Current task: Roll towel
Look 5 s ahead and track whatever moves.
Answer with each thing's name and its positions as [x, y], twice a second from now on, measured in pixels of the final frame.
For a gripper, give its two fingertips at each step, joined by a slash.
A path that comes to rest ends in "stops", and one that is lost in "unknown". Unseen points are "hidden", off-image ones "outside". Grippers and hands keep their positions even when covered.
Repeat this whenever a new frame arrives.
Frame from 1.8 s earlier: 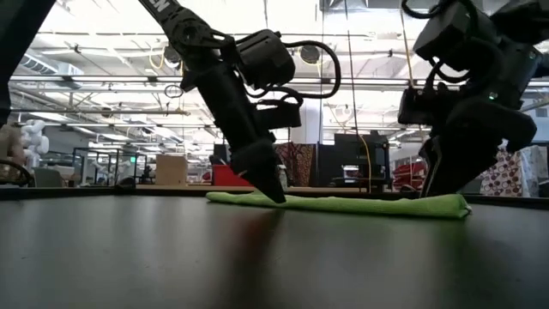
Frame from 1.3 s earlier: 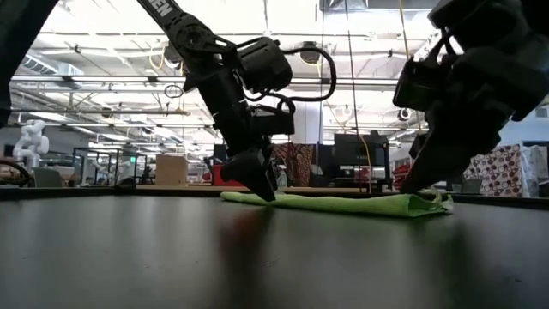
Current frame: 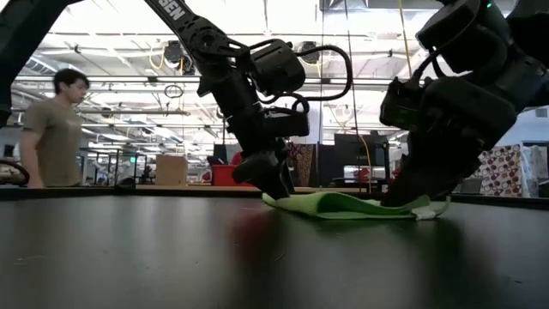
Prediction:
green towel: [353, 206] [345, 206] [336, 206] [330, 206] [330, 206] [330, 206] [330, 206] [334, 206] [345, 207] [357, 208] [357, 209]
left gripper: [282, 202]/[293, 192] [274, 192]/[292, 183] [266, 183]/[291, 174] [279, 173]/[302, 165] [321, 161]/[331, 155] [276, 190]/[290, 180] [250, 207]/[269, 197] [247, 221]/[265, 212] [245, 229]/[264, 221] [244, 229]/[264, 220] [261, 215]/[283, 196]
right gripper: [386, 207]/[381, 203] [409, 191]/[394, 185] [432, 175]/[407, 167] [439, 170]/[408, 160] [420, 181]/[394, 168] [399, 197]/[380, 184] [379, 198]/[366, 187] [387, 195]/[378, 186] [412, 195]/[406, 188] [451, 215]/[439, 206] [457, 225]/[429, 210]

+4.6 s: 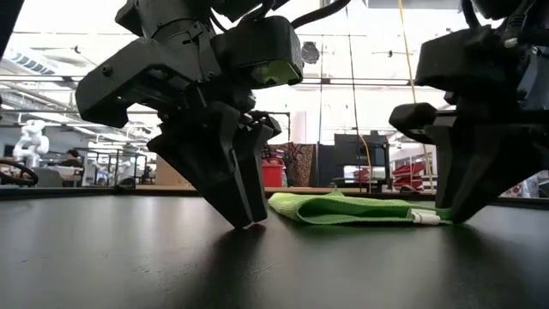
green towel: [357, 209] [357, 209] [357, 208] [357, 208] [357, 208] [348, 208] stops
left gripper: [244, 228]/[263, 220] [265, 211]/[287, 191] [272, 214]/[290, 198] [280, 217]/[292, 205] [287, 221]/[294, 212] [273, 223]/[280, 215] [269, 223]/[275, 215] stops
right gripper: [456, 223]/[441, 213] [457, 226]/[425, 209] [460, 213]/[429, 199] [464, 201]/[432, 189] [467, 189]/[436, 179] [388, 178]/[374, 164] [371, 201]/[359, 195] [375, 202]/[361, 196] stops

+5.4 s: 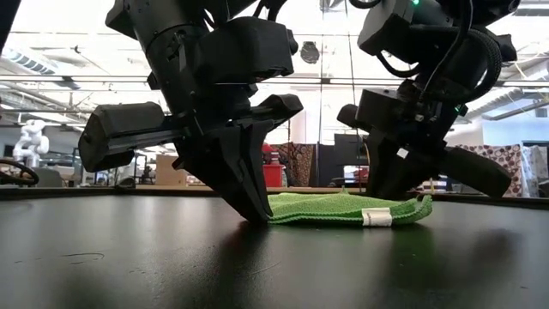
green towel: [345, 209] [345, 209] [345, 209] [345, 209] [345, 209] [345, 209] [346, 209] [345, 209] [343, 209] [343, 209] [334, 211]
left gripper: [264, 223]/[272, 215] [264, 223]/[272, 215] [264, 223]/[272, 215] [264, 223]/[272, 215] [264, 223]/[272, 215] [264, 223]/[272, 215] [264, 223]/[272, 215] [263, 223]/[271, 215] [261, 224]/[269, 215] [260, 225]/[267, 216] [237, 210]/[245, 201]
right gripper: [376, 203]/[367, 197] [378, 202]/[371, 197] [380, 202]/[375, 197] [380, 204]/[365, 199] [377, 205]/[359, 200] [376, 206]/[358, 200] [377, 206]/[358, 201] [378, 206]/[364, 201] [378, 205]/[367, 200] [378, 206]/[367, 201] [391, 170]/[367, 165]

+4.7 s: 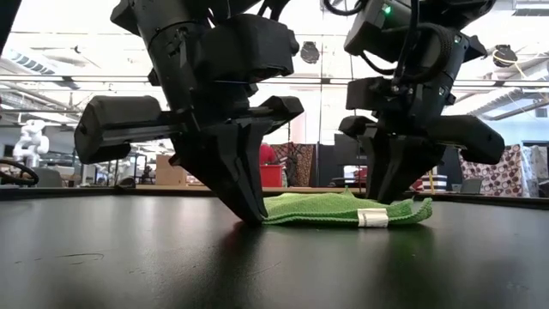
green towel: [342, 209] [328, 212] [338, 209] [336, 209] [316, 207] [320, 209] [357, 214] [355, 214] [357, 214] [368, 214] [377, 211]
left gripper: [259, 225]/[267, 216] [223, 200]/[231, 191] [258, 184]/[269, 175] [254, 183]/[263, 175] [261, 185]/[268, 179] [236, 195]/[244, 189] [246, 179]/[255, 174] [238, 235]/[262, 202] [264, 237]/[271, 206] [275, 237]/[279, 218] [286, 224]/[286, 215]
right gripper: [379, 207]/[367, 202] [400, 146]/[367, 140] [492, 195]/[425, 175] [474, 238]/[421, 205] [415, 228]/[410, 215] [424, 231]/[419, 216] [473, 232]/[461, 218] [469, 233]/[457, 218] [467, 233]/[455, 218] [484, 225]/[473, 210] [500, 220]/[490, 204]

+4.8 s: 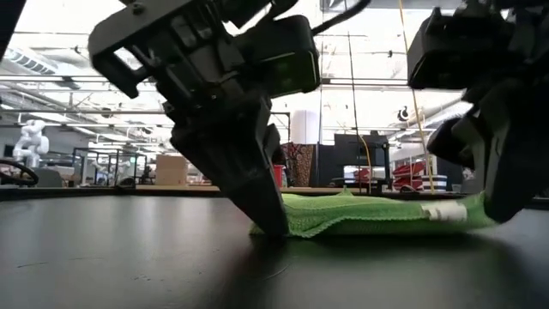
green towel: [374, 215] [382, 206] [390, 197] [388, 199] [386, 200] [387, 203] [388, 207] [386, 207] [384, 207] [377, 208] [367, 213]
left gripper: [281, 237]/[283, 225] [294, 204]/[290, 200] [306, 171]/[298, 176] [304, 171]/[296, 176] [301, 171]/[293, 176] [296, 185]/[287, 189] [290, 200]/[281, 202] [287, 205]/[278, 206] [285, 206]/[276, 208] [284, 206]/[275, 208] [273, 214]/[259, 214]
right gripper: [494, 221]/[485, 205] [508, 219]/[498, 203] [522, 217]/[510, 202] [509, 210]/[498, 196] [492, 202]/[483, 189] [518, 186]/[484, 169] [544, 171]/[485, 150] [547, 205]/[506, 177] [518, 215]/[465, 185] [483, 219]/[434, 190] [477, 231]/[432, 205]

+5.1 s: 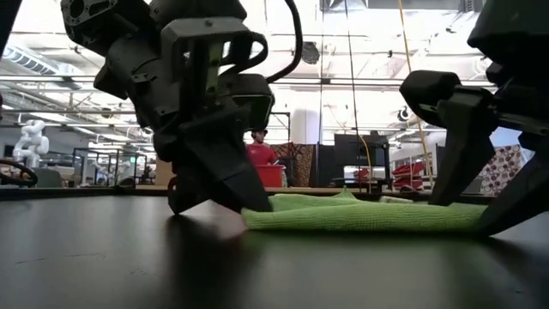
green towel: [365, 214] [353, 211] [344, 208] [342, 208] [343, 211] [345, 210] [349, 209] [364, 211] [384, 209] stops
left gripper: [270, 215]/[256, 215] [267, 190]/[255, 199] [256, 169]/[253, 178] [228, 156]/[251, 147] [223, 227]/[257, 194] [243, 224]/[272, 192] [264, 218]/[270, 198] [271, 225]/[273, 209] [273, 217]/[273, 203] stops
right gripper: [477, 233]/[432, 209] [471, 235]/[446, 215] [466, 236]/[455, 220] [463, 236]/[452, 219] [461, 236]/[449, 219] [459, 236]/[447, 218] [458, 236]/[446, 218] [474, 226]/[463, 210] [515, 205]/[500, 196] [534, 192]/[498, 179] [534, 187]/[472, 164]

